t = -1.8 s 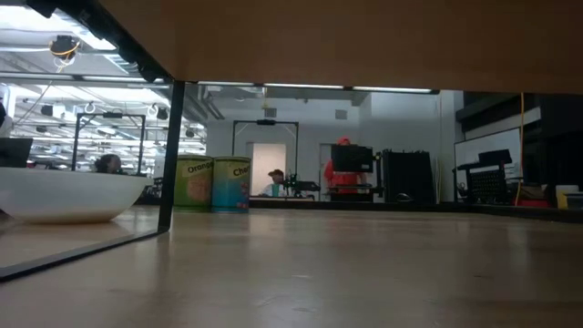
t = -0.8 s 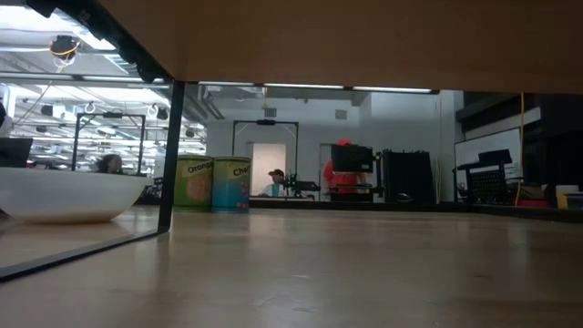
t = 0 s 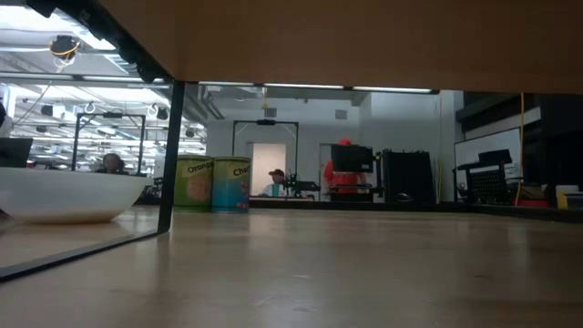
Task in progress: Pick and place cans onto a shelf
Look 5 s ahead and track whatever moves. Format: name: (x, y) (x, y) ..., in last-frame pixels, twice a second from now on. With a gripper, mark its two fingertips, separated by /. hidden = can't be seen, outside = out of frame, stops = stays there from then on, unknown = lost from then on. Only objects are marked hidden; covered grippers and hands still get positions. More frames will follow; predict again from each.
black robot gripper: (185, 73)/(181, 77) (202, 60)/(197, 66) (220, 46)/(213, 55) (231, 63)/(222, 70) (240, 87)/(229, 91) (242, 114)/(233, 117) (242, 136)/(233, 139) (242, 148)/(232, 152) (242, 155)/(234, 158) (247, 158)/(239, 161) (248, 159)/(241, 160)

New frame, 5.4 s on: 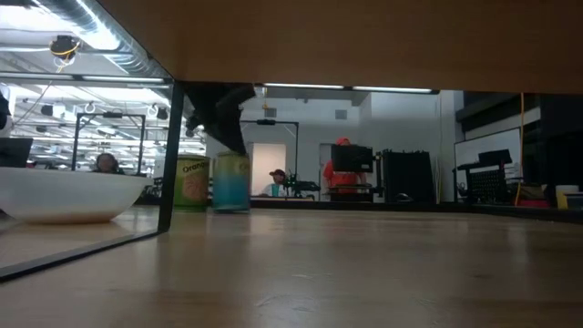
blue cherries can: (231, 182) (265, 133) hidden hidden hidden hidden hidden hidden hidden hidden hidden
black robot gripper: (244, 155)/(238, 157) (261, 103)/(253, 107) outside outside outside outside outside outside outside outside outside

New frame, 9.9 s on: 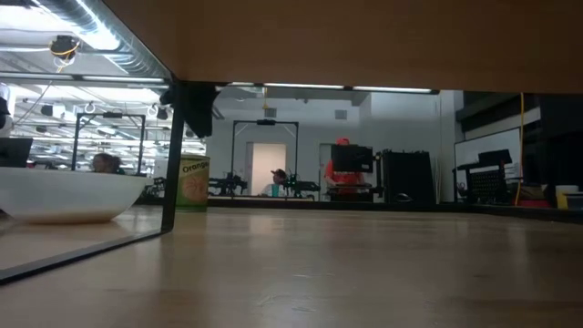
green oranges can: (189, 182) (189, 182) (189, 182) (192, 183) (203, 173) (232, 136) (271, 69) hidden hidden hidden hidden
black robot gripper: (210, 135)/(200, 138) (212, 150)/(202, 152) (210, 159)/(201, 159) (208, 161)/(201, 161) (214, 149)/(209, 150) (235, 108)/(229, 111) (262, 40)/(256, 45) outside outside outside outside

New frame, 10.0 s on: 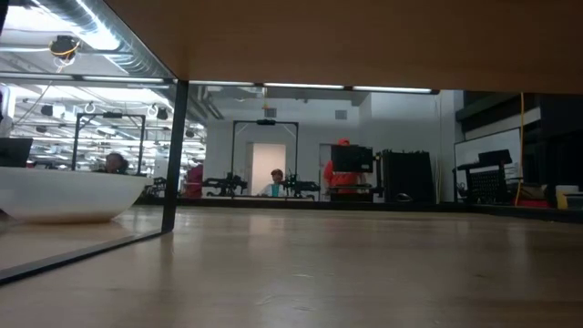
black robot gripper: outside outside outside outside outside (146, 11)/(141, 16) (139, 31)/(135, 35) (141, 45)/(137, 49) (143, 52)/(138, 57) (143, 59)/(139, 63) (144, 65)/(140, 70)

